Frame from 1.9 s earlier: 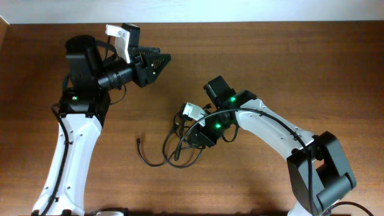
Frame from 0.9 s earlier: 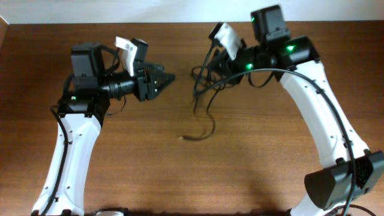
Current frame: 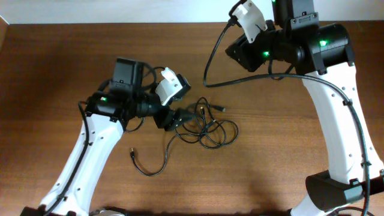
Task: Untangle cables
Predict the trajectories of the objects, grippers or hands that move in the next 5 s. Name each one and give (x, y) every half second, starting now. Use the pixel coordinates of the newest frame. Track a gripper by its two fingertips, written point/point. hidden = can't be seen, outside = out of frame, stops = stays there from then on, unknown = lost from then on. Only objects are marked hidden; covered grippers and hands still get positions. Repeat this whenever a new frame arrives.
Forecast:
long black cable: (183, 139) (185, 128) (191, 90) (170, 118) (157, 135) (158, 134) (164, 120) (181, 77) (203, 42) (246, 42) (184, 57)
short black cable with gold plugs: (208, 124) (206, 114) (196, 79) (170, 106) (155, 123) (156, 121) (166, 114) (180, 111) (191, 108) (193, 104) (181, 84)
robot's left gripper: (185, 98)/(195, 116) (184, 127)/(192, 143) (193, 61)/(194, 62) (165, 45)/(175, 53) (151, 63)/(165, 69) (144, 65)/(159, 71) (141, 84)/(157, 89) (183, 86)/(195, 92) (197, 64)/(207, 71) (184, 52)/(184, 52) outside
robot's right gripper: (228, 52)/(237, 44) (241, 49)/(250, 42) (242, 59)/(252, 52) (212, 105)/(212, 94) (159, 135)/(163, 127) (170, 138)/(173, 133) (182, 91)/(182, 91) (203, 27)/(203, 27) (205, 14)/(205, 14) (284, 21)/(284, 21) (244, 52)/(250, 45)

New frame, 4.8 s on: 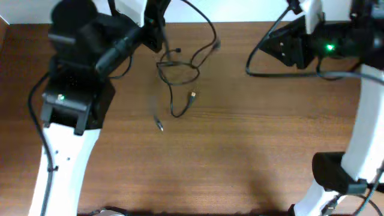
long black cable: (183, 48) (185, 70) (187, 92) (187, 96) (172, 96) (179, 98) (250, 87) (332, 70) (374, 100) (380, 125) (378, 139)
short black cable with gold plugs: (179, 79) (184, 92) (189, 104) (191, 106) (191, 106) (190, 111) (193, 109) stops
robot's left gripper: outside outside outside outside/(183, 0) outside outside/(182, 3) outside/(187, 14) outside/(187, 25) (154, 0)/(188, 35) (155, 6)/(189, 39) (147, 8)/(183, 39)
robot's right gripper: (259, 47)/(267, 39) (208, 69)/(207, 59) (184, 81)/(179, 62) (201, 60)/(201, 41) (170, 98)/(159, 59) (153, 93)/(153, 91) (238, 36)/(238, 35) outside outside outside (366, 103)/(373, 122)

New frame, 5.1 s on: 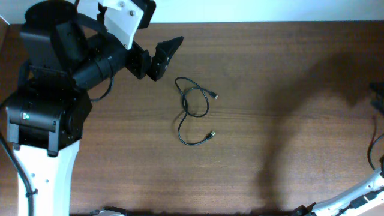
short black cable with gold plugs: (194, 109) (194, 109) (194, 109) (194, 109) (197, 99) (196, 63) (191, 35) (169, 62) (148, 89) (137, 101) (141, 91)
robot's left gripper: (146, 8)/(182, 39) (145, 8)/(182, 39) (145, 9)/(182, 40) (146, 14)/(182, 44) (147, 18)/(182, 47) (154, 25)/(185, 50) (149, 23)/(182, 47) (108, 11)/(141, 21) outside outside/(173, 18) outside/(179, 19)
robot's right gripper: (370, 86)/(372, 102) (314, 72)/(327, 60) (202, 85)/(204, 60) (191, 88)/(196, 67) (193, 78)/(194, 78) outside (214, 4)/(214, 4) outside (237, 45)/(248, 32) (185, 98)/(182, 76) (177, 108)/(167, 68)

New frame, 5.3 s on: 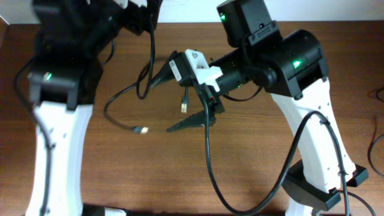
short black cable with gold plugs: (141, 84) (135, 70) (127, 79) (141, 69) (153, 59) (165, 50) (169, 59) (169, 73) (171, 85) (182, 77) (192, 70)
robot's left gripper: outside outside outside/(155, 6) outside outside/(162, 8) outside outside/(111, 5) (61, 4)/(117, 13) (128, 9)/(166, 24) (150, 11)/(186, 30) (150, 15)/(187, 35)
robot's right gripper: (168, 129)/(149, 88) (164, 122)/(151, 75) (161, 62)/(182, 28) (163, 61)/(185, 27) (162, 49)/(188, 15) (165, 46)/(193, 14) (203, 5)/outside (214, 38)/(232, 8) (216, 74)/(218, 34) (202, 75)/(200, 45) (205, 49)/(205, 49)

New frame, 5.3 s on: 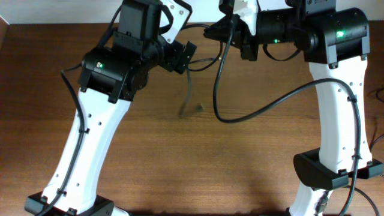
short black cable with gold plugs: (199, 65) (263, 37) hidden (383, 110) stops
robot's left gripper: (159, 26)/(192, 46) (133, 19)/(171, 39) (143, 18)/(182, 38) (148, 18)/(186, 41) (91, 20)/(142, 36) (80, 53)/(127, 66) (105, 90)/(143, 98) (107, 116)/(138, 117) (108, 123)/(144, 124) (107, 112)/(144, 113) (71, 131)/(105, 119)
robot's right gripper: (206, 33)/(206, 33) (297, 3)/(297, 3) outside outside (320, 8)/outside (367, 102)/outside (319, 90)/(361, 79) (290, 131)/(327, 121) (282, 126)/(313, 119) (268, 136)/(290, 135) (269, 112)/(291, 108)

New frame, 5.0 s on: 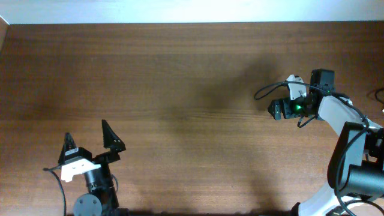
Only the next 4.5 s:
robot's left gripper: (71, 131)/(105, 119) (81, 141)/(111, 127) (94, 132)/(128, 130) (101, 132)/(134, 130) (106, 130)/(138, 131) stops
robot's right gripper: (269, 112)/(291, 108) (269, 111)/(291, 108) (269, 111)/(291, 108) (269, 111)/(291, 108) (269, 111)/(291, 108) (276, 96)/(304, 88) (301, 111)/(348, 97) (309, 119)/(347, 123) (303, 123)/(337, 130) (293, 130)/(326, 134)

